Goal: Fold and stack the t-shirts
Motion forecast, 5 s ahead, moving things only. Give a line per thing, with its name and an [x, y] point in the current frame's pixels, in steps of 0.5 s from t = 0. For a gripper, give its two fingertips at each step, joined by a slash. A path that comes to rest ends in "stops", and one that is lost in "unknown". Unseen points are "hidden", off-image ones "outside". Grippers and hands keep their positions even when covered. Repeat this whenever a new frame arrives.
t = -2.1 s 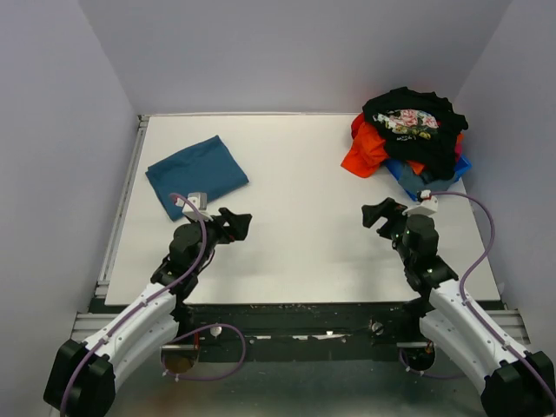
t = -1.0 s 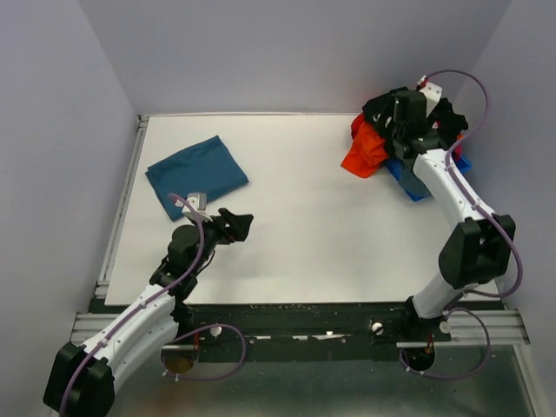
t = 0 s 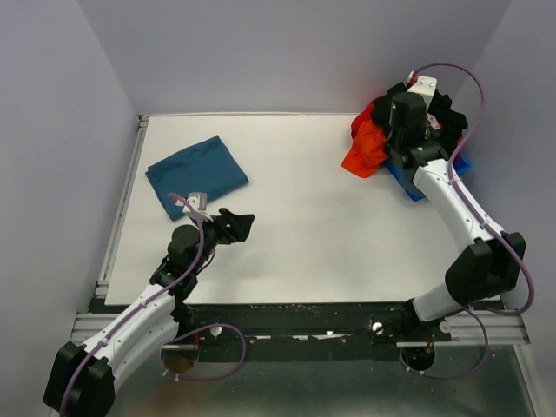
black floral t-shirt: [419, 124] [352, 160] [323, 213] [319, 224] stops
folded teal t-shirt: [197, 175] [197, 175] [197, 175] [197, 175] [197, 175] [194, 173] [190, 171] stops
robot's left gripper: [231, 215]/[253, 215] [233, 215]/[254, 215] [235, 216]/[255, 216] [229, 220]/[250, 216] [222, 210]/[242, 200] [209, 203]/[228, 191] [193, 198]/[211, 184] [230, 206]/[242, 199] [242, 209]/[247, 207] [237, 185]/[237, 185] [225, 188]/[239, 181]
robot's right gripper: [405, 123]/[405, 123] [349, 120]/[349, 120] [346, 163]/[374, 164] [353, 195]/[377, 198] [355, 193]/[379, 198] stops

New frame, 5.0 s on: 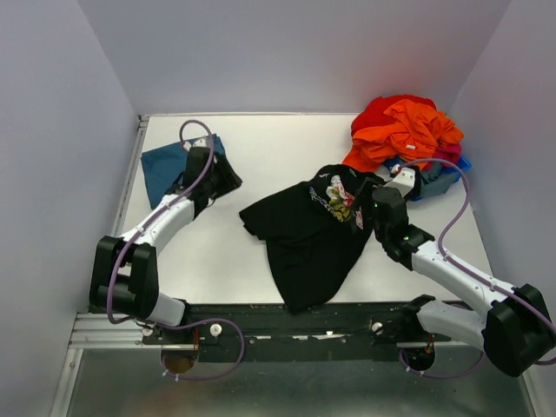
black floral t-shirt: [319, 224] [319, 224] [319, 224] [298, 216] [268, 205] stops
robot's left gripper: [225, 186]/[239, 179] [229, 216]/[243, 210] [249, 207]/[249, 207] [209, 161]/[209, 161] [188, 144]/[202, 130] [201, 215]/[218, 202] [219, 255]/[231, 249] [232, 271]/[246, 266] [231, 278]/[243, 273] [233, 268]/[235, 267] [222, 272]/[235, 267]

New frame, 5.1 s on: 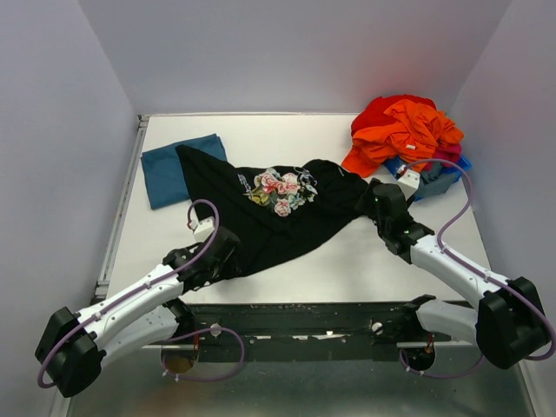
black floral t-shirt: [268, 207] [268, 207] [274, 203] [278, 200] stops
robot's left gripper: [224, 272]/[237, 267] [238, 273]/[238, 273] [212, 233]/[212, 233] [198, 231]/[198, 231] [198, 228]/[198, 228] [196, 220]/[196, 220] [197, 216]/[197, 216] [173, 212]/[173, 212] [171, 202]/[171, 202] [175, 205]/[175, 205] [178, 207]/[178, 207]
robot's right gripper: [365, 195]/[386, 205] [365, 195]/[387, 204] [375, 197]/[394, 209] [384, 210]/[397, 223] [368, 229]/[380, 235] [366, 227]/[381, 234] [370, 235]/[370, 235] [391, 207]/[391, 207] [382, 216]/[394, 225] [389, 240]/[396, 245] [388, 243]/[389, 244]

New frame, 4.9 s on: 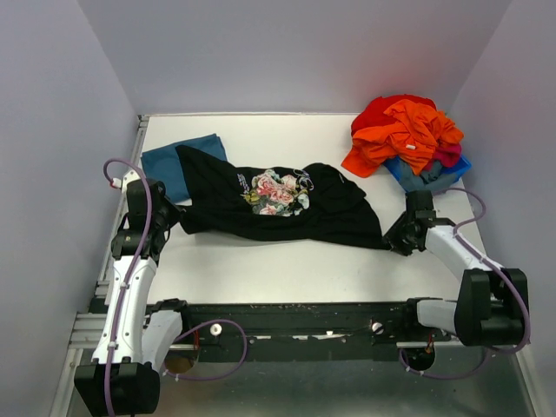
black floral t-shirt: [278, 201] [278, 200] [294, 177] [375, 176] [295, 203] [286, 91] [300, 122] [294, 169] [289, 180] [294, 119] [297, 144]
folded teal t-shirt: [186, 170] [186, 170] [186, 170] [186, 170] [186, 170] [188, 169] [188, 169] hidden [190, 167] [192, 162] [193, 161]
robot's left gripper: [177, 207]/[177, 207] [179, 207]/[179, 207] [174, 146]/[174, 146] [120, 82]/[120, 82] [170, 85]/[170, 85] [131, 18]/[131, 18] [151, 80]/[151, 80] [118, 38]/[118, 38] [174, 78]/[174, 78] [144, 25]/[144, 25] [183, 105]/[183, 105]
robot's right gripper: [385, 242]/[393, 248] [388, 233]/[388, 233] [440, 113]/[440, 113] outside [433, 45]/[433, 45] [497, 1]/[497, 1] [477, 60]/[477, 60] [501, 33]/[501, 33] [409, 48]/[409, 48] [466, 2]/[466, 2] [419, 88]/[419, 88]

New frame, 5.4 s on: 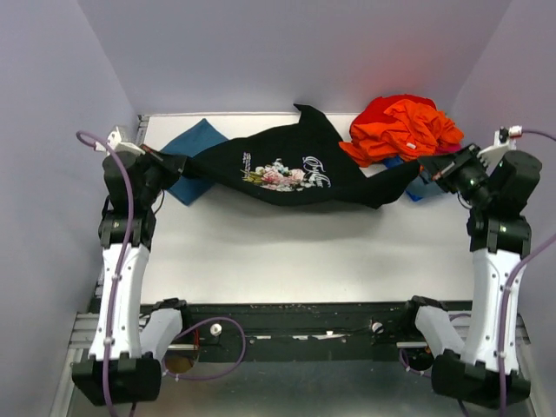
black floral t-shirt: [300, 167] [298, 178] [296, 187] [295, 184] [295, 180] [294, 178] [293, 177] [293, 177] [293, 177] [297, 181] [302, 187]
robot's left gripper: [183, 156]/[183, 156] [197, 236]/[197, 236] [194, 223]/[194, 223] [188, 207]/[188, 207] [186, 202]/[186, 202] [187, 200]/[187, 200] [182, 199]/[191, 184] [189, 235]/[195, 222] [191, 239]/[197, 225] [188, 235]/[192, 222] [177, 222]/[182, 209]
robot's right gripper: [422, 158]/[422, 158] [431, 219]/[431, 219] [398, 198]/[398, 198] [393, 159]/[393, 159] [384, 141]/[384, 141] [379, 127]/[379, 127] [375, 148]/[386, 157] [387, 207]/[392, 213] [385, 202]/[390, 211] [389, 201]/[390, 205] [399, 224]/[399, 224]

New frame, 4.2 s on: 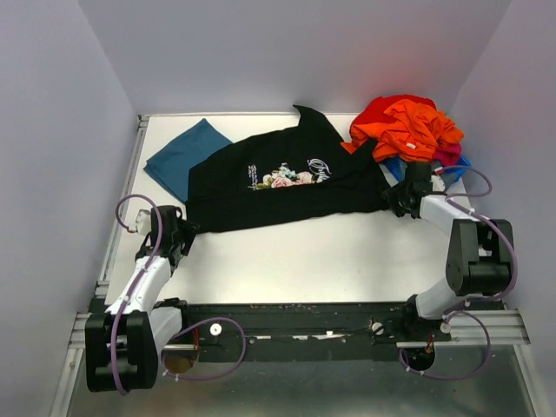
black floral t-shirt: [293, 177] [298, 183] [304, 189] [314, 196] stops
folded teal t-shirt: [195, 161] [195, 161] [195, 161] [195, 161] [190, 159] [185, 158] [185, 158] [183, 154] [181, 151] stops
robot's left gripper: [191, 239]/[197, 225] [185, 234]/[190, 221] [176, 211]/[181, 198] [177, 178]/[182, 168] [167, 182]/[170, 172] [151, 170]/[157, 156] [207, 158]/[212, 151] [209, 151]/[213, 144] [200, 134]/[205, 127] [203, 146]/[210, 134] [209, 181]/[217, 170]
robot's right gripper: [386, 197]/[391, 206] [391, 205]/[391, 205] [408, 232]/[408, 232] [421, 242]/[421, 242] [420, 241]/[420, 241] [420, 242]/[420, 242] [416, 241]/[416, 241] [416, 240]/[416, 240] [414, 237]/[414, 237] [399, 219]/[403, 225] [316, 216]/[321, 217]

